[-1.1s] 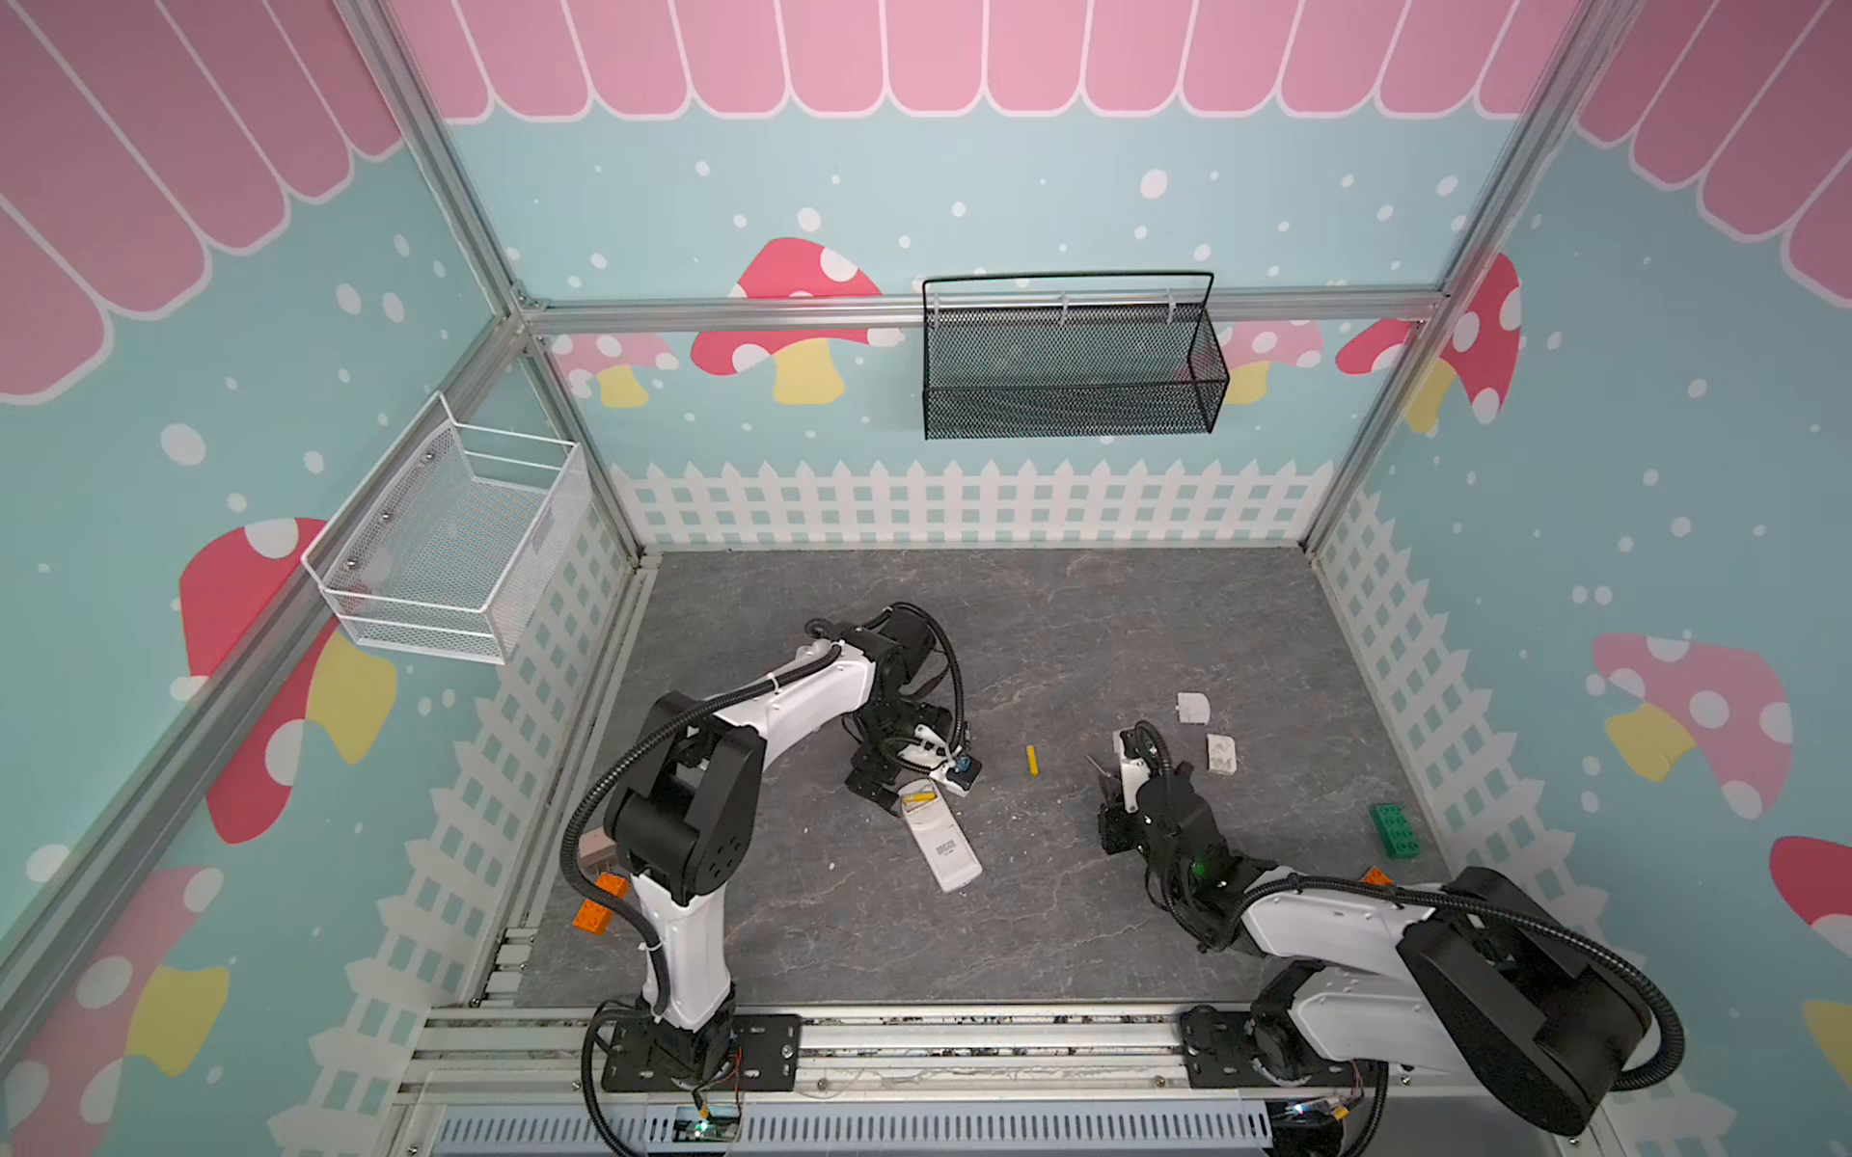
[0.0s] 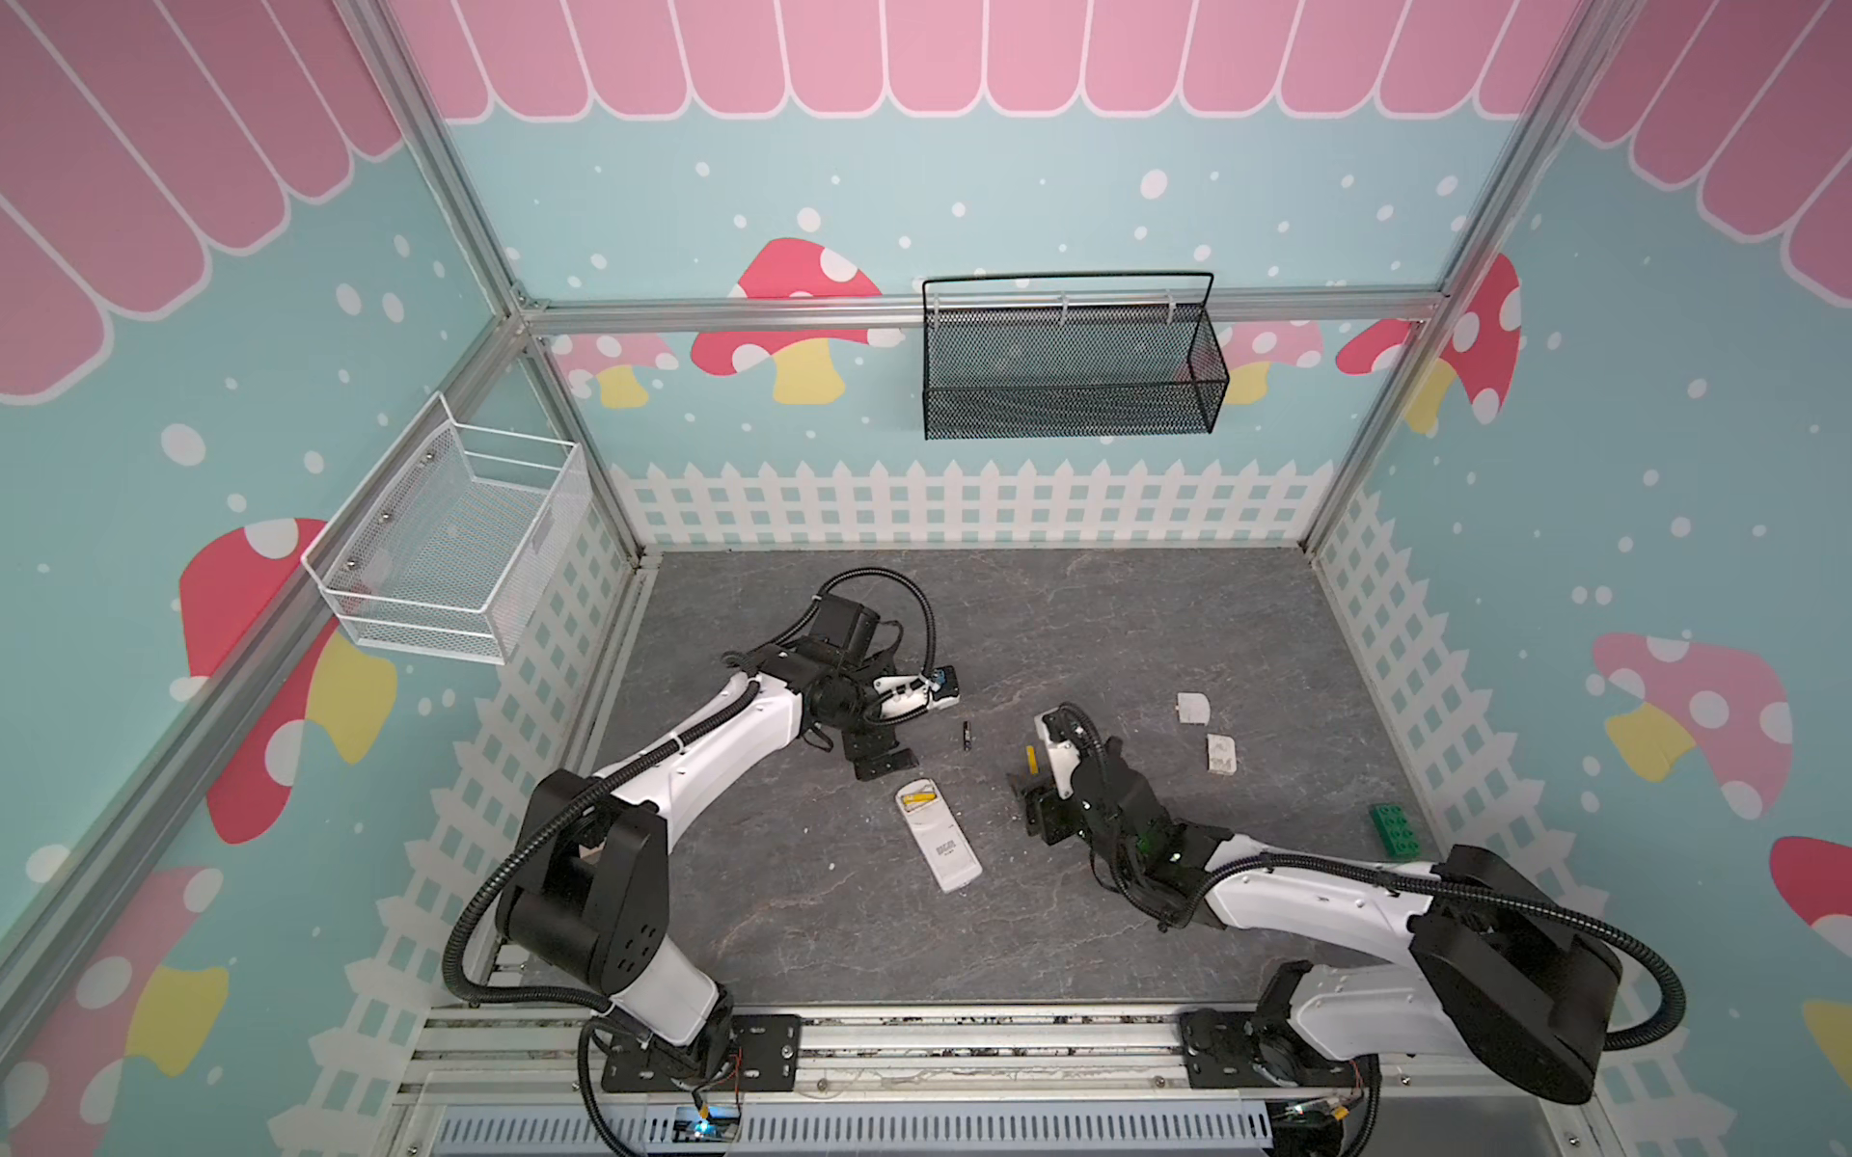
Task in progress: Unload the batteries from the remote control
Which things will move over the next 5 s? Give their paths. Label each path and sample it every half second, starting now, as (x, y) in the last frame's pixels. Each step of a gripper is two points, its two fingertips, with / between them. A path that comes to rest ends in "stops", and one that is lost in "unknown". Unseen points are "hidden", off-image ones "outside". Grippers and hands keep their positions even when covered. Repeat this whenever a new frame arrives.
white remote control: (937, 833) (937, 833) (937, 830) (937, 827) (951, 779) (949, 775) (952, 778) (952, 778) (952, 783) (950, 805) (954, 799)
yellow battery: (917, 798) (917, 798) (917, 798) (912, 796) (928, 744) hidden hidden hidden hidden hidden hidden
robot's left gripper: (899, 691)/(913, 762) (867, 658)/(899, 720) (867, 656)/(900, 718) (864, 655)/(897, 717) (857, 656)/(888, 719) (884, 705)/(879, 777) (962, 717)/(923, 783) (965, 752)/(928, 796) (958, 781)/(938, 803) (954, 803)/(944, 814) (941, 832)/(934, 841)
robot's right gripper: (1011, 777)/(1060, 755) (924, 872)/(973, 824) (925, 881)/(969, 838) (939, 861)/(968, 834) (959, 804)/(981, 792) (964, 797)/(975, 799) (964, 799)/(972, 809) (964, 800)/(971, 810) (965, 802)/(972, 812) (985, 812)/(994, 821) (1038, 796)/(1053, 795)

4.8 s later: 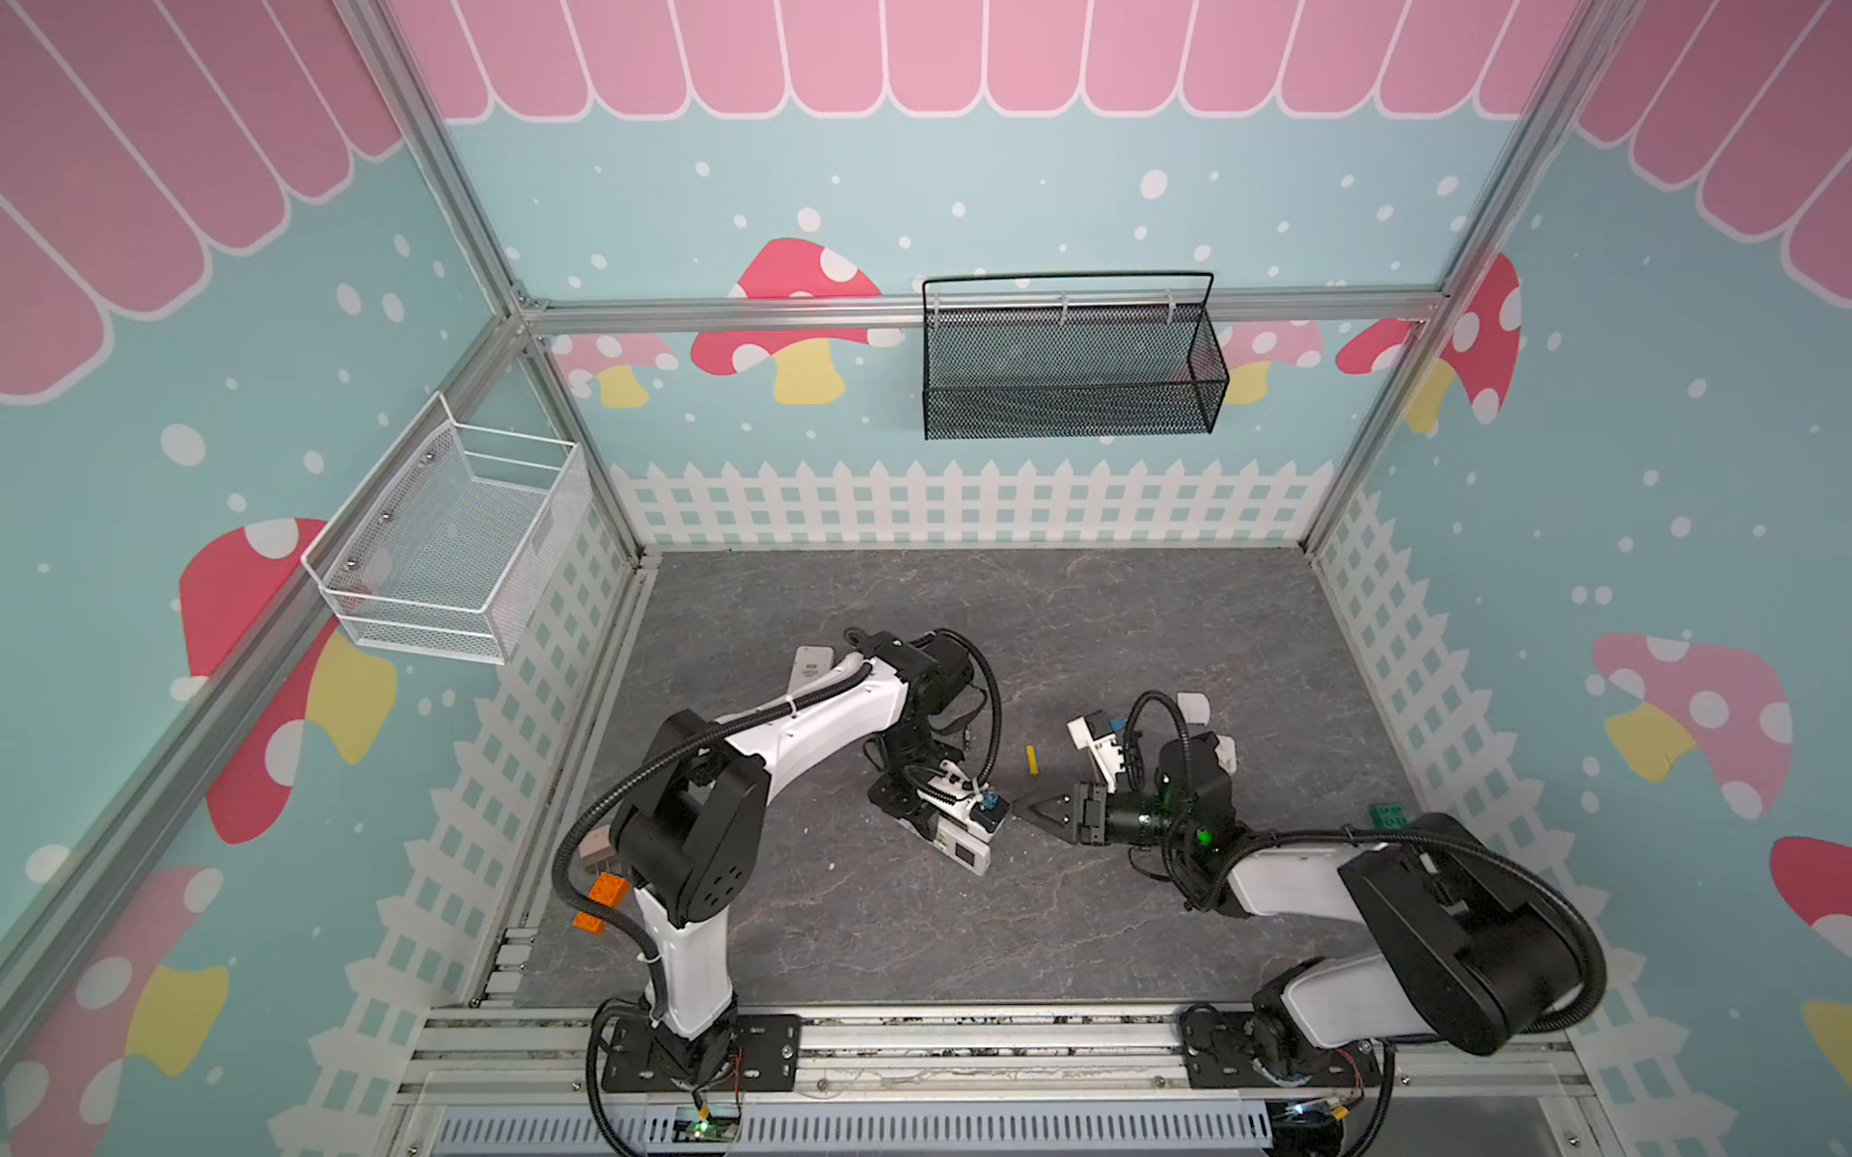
white remote control: (946, 827) (964, 756) (962, 699) (956, 678) stops
robot's left gripper: (938, 825)/(930, 835) (956, 788)/(950, 800) (957, 646)/(958, 657) (957, 651)/(957, 662) (958, 652)/(957, 692) (906, 618)/(931, 678) (770, 672)/(834, 695) (764, 674)/(830, 689) (743, 672)/(808, 677) (747, 690)/(812, 699) (731, 682)/(800, 686)
robot's right gripper: (1015, 805)/(1025, 808) (1068, 788)/(1095, 780) (1107, 763)/(1155, 754) (1135, 756)/(1208, 754) (1154, 742)/(1233, 738) (1197, 707)/(1280, 711) (1220, 709)/(1302, 715) (1193, 707)/(1271, 705) stops

